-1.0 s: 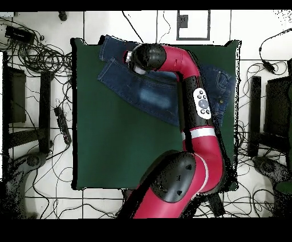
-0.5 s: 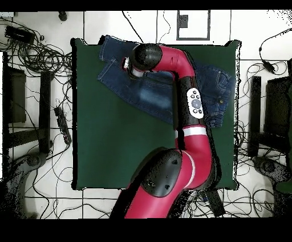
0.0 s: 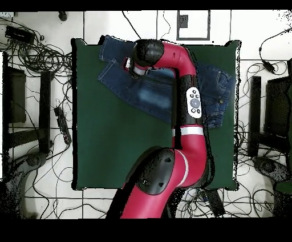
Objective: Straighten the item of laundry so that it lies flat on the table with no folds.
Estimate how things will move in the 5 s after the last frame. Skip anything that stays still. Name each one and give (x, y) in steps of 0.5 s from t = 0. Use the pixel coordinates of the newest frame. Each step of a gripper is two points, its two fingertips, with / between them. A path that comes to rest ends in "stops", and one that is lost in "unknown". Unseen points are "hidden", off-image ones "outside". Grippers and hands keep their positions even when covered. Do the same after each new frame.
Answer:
gripper: (132, 73)/(132, 73) (134, 74)/(134, 74) (134, 73)/(134, 73) (132, 74)/(132, 74) (129, 76)/(129, 76) (128, 83)/(128, 83) (128, 81)/(128, 81) (127, 77)/(127, 77) (126, 72)/(126, 72) (125, 69)/(125, 69) (124, 68)/(124, 68)

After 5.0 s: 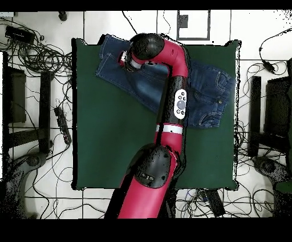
gripper: (124, 68)/(124, 68) (122, 78)/(122, 78) (118, 80)/(118, 80) (118, 79)/(118, 79) (115, 75)/(115, 75) (105, 67)/(105, 67) (111, 66)/(111, 66) (138, 63)/(138, 63) (160, 51)/(160, 51) (164, 22)/(164, 22) (162, 15)/(162, 15)

